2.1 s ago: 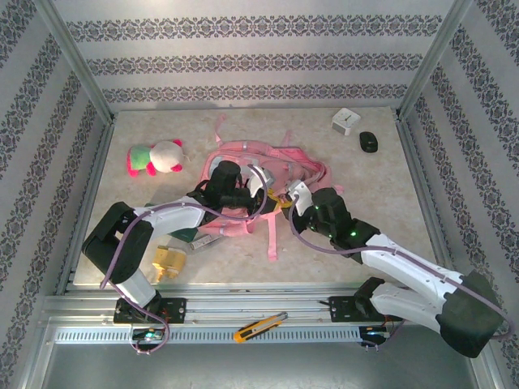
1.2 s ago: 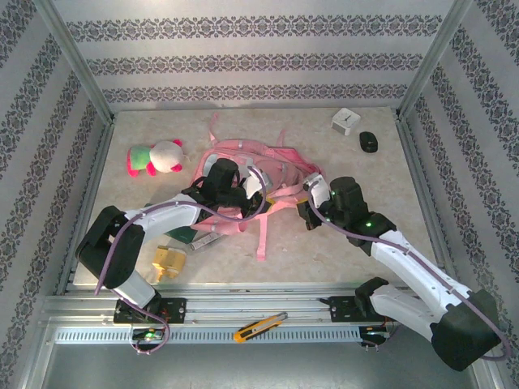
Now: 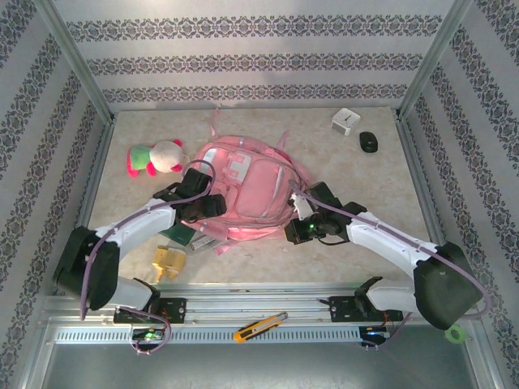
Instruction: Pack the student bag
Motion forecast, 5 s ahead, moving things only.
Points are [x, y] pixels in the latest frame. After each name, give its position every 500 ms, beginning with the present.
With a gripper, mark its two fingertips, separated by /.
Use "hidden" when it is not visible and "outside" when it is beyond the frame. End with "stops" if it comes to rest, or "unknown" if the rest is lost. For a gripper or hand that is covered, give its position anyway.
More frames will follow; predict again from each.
pink backpack: [247, 187] [258, 177] [255, 177] [252, 177] [249, 178] [247, 179] [247, 179] [247, 180] [246, 182] [249, 187] [249, 192]
robot's left gripper: [201, 211]/[221, 207] [213, 169]/[233, 168] [260, 204]/[266, 229] [262, 216]/[262, 217] [244, 215]/[244, 215] [269, 212]/[270, 236] [275, 224]/[275, 225] [276, 226]/[276, 227] [264, 223]/[265, 224] [278, 214]/[279, 236] [280, 224]/[280, 225]
robot's right gripper: [286, 236]/[286, 236] [275, 232]/[275, 232] [274, 231]/[274, 231] [289, 228]/[289, 228] [298, 225]/[298, 225] [293, 226]/[293, 226] [289, 225]/[289, 225] [285, 225]/[287, 225] [301, 217]/[301, 217] [290, 229]/[290, 229] [296, 220]/[297, 220]

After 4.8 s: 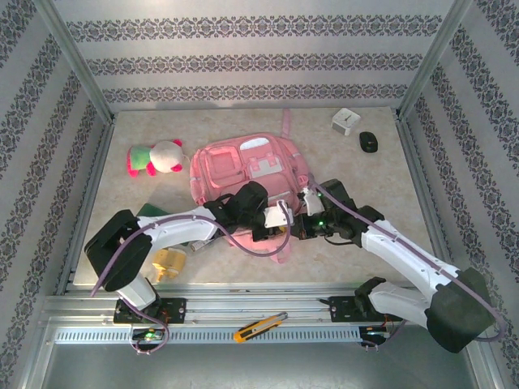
pink backpack: [250, 189] [248, 197] [249, 201] [250, 205] [248, 204] [246, 206] [246, 206] [249, 202] [253, 197] [252, 192] [252, 189]
slim clear box with white label: [206, 239] [205, 239] [202, 239] [200, 240] [197, 240] [195, 241] [195, 241] [197, 241] [200, 240] stops
robot's left gripper: [282, 224]/[283, 227] [267, 235]/[267, 235] [263, 236]/[262, 242] [256, 216]/[259, 241] [258, 222]/[258, 222] [246, 209]/[246, 209] [246, 208]/[246, 208] [246, 204]/[247, 204] [251, 199]/[251, 200] [252, 188]/[252, 189] [260, 189]/[260, 189]
robot's right gripper: [289, 229]/[289, 229] [309, 204]/[309, 204] [311, 194]/[311, 194] [306, 206]/[308, 207] [303, 198]/[315, 196] [296, 200]/[302, 187] [288, 198]/[288, 188] [291, 195]/[291, 195] [292, 191]/[292, 191] [289, 198]/[289, 198] [281, 206]/[281, 206]

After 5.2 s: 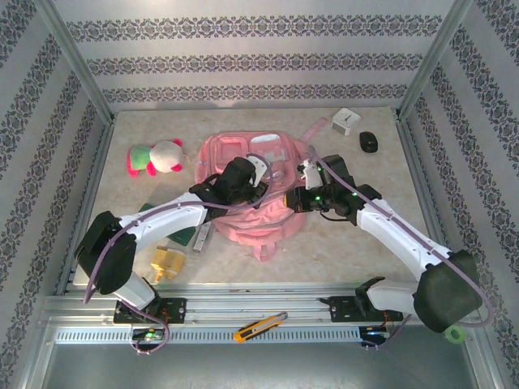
pink backpack: [253, 188] [254, 186] [255, 187] [258, 186] [269, 178] [268, 178] [268, 178] [269, 182] [270, 185] [272, 188] [275, 190]
robot's left gripper: [264, 184]/[264, 184] [266, 184]/[267, 184] [262, 186]/[262, 186] [260, 184]/[260, 185] [250, 171]/[256, 177] [244, 194]/[255, 198] [253, 204]/[259, 205] [247, 206]/[247, 206] [217, 203]/[217, 203] [229, 207]/[229, 207] [236, 209]/[236, 209]
robot's right gripper: [284, 202]/[284, 202] [285, 195]/[295, 200] [284, 185]/[290, 194] [281, 179]/[281, 179] [278, 180]/[278, 180] [268, 182]/[268, 182] [267, 181]/[267, 181] [271, 179]/[271, 179] [289, 173]/[290, 176] [295, 197]/[312, 195] [249, 220]/[258, 203]

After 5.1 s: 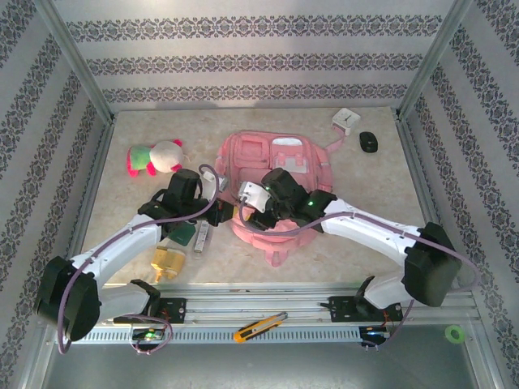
pink backpack: [276, 190] [277, 201] [277, 203] [276, 195] [276, 188] [271, 192] [271, 192] [273, 192] stops
dark green pencil case: [166, 224] [166, 224] [166, 224] [166, 224] [166, 224] [166, 224] [166, 223] [197, 212] [226, 193] [244, 190] [261, 191]
robot's left gripper: [236, 210]/[236, 210] [223, 198]/[223, 198] [220, 181]/[227, 184] [176, 179]/[195, 174] [150, 223]/[169, 204] [151, 234]/[172, 214] [155, 227]/[169, 213] [175, 209]/[188, 193] [216, 192]/[229, 176] [231, 191]/[246, 173] [229, 193]/[240, 181]
robot's right gripper: [248, 217]/[255, 201] [266, 215]/[266, 215] [273, 217]/[273, 217] [260, 197]/[260, 197] [251, 185]/[251, 185] [244, 189]/[244, 189] [244, 191]/[244, 191] [251, 172]/[251, 172] [252, 160]/[252, 160] [253, 154]/[253, 154] [252, 155]/[252, 155]

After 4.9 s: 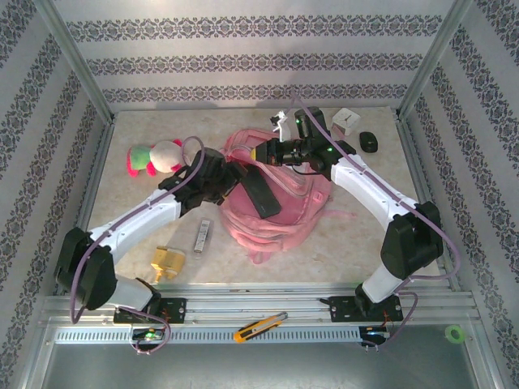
dark green pencil case: [260, 191] [261, 191] [266, 189] [272, 184] [276, 180] stops
yellow pencil sharpener: [169, 263] [169, 263] [169, 263] [169, 263] [169, 263] [169, 263] [169, 263] [171, 259] [182, 244] [193, 228] [220, 209]
robot's left gripper: [230, 190]/[243, 174] [248, 200]/[258, 192] [264, 201]/[272, 196] [266, 188]/[274, 184] [281, 189]/[290, 185] [221, 204]/[242, 191] [150, 269]/[163, 243] [156, 273]/[172, 248] [166, 269]/[178, 251] [173, 241]/[185, 224] [215, 213]/[231, 200]

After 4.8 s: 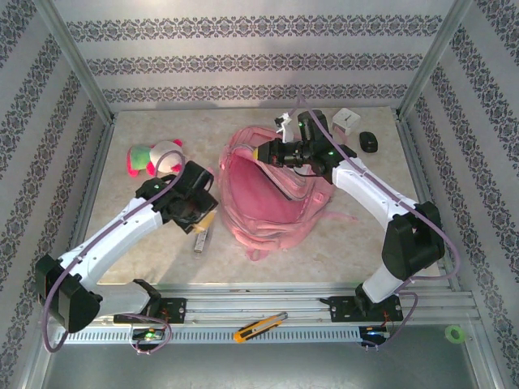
yellow pencil sharpener: [200, 218] [240, 206] [257, 205] [261, 198] [264, 187] [266, 176] [266, 172] [265, 170] [265, 167] hidden hidden
robot's left gripper: [195, 222]/[210, 207] [235, 200]/[252, 189] [234, 202]/[254, 191] [244, 212]/[257, 204] [255, 219]/[268, 213] [267, 192]/[280, 187] [252, 196]/[262, 193] [264, 191]/[267, 190] [264, 180]/[273, 180] [218, 189]/[236, 187] [201, 190]/[219, 182]
robot's right gripper: [255, 155]/[255, 155] [255, 154]/[255, 154] [255, 154]/[255, 154] [256, 156]/[256, 156] [255, 156]/[255, 156] [257, 150]/[257, 150] [258, 151]/[258, 151] [260, 152]/[260, 152] [259, 152]/[259, 152] [269, 156]/[283, 157] [290, 194]/[307, 199]

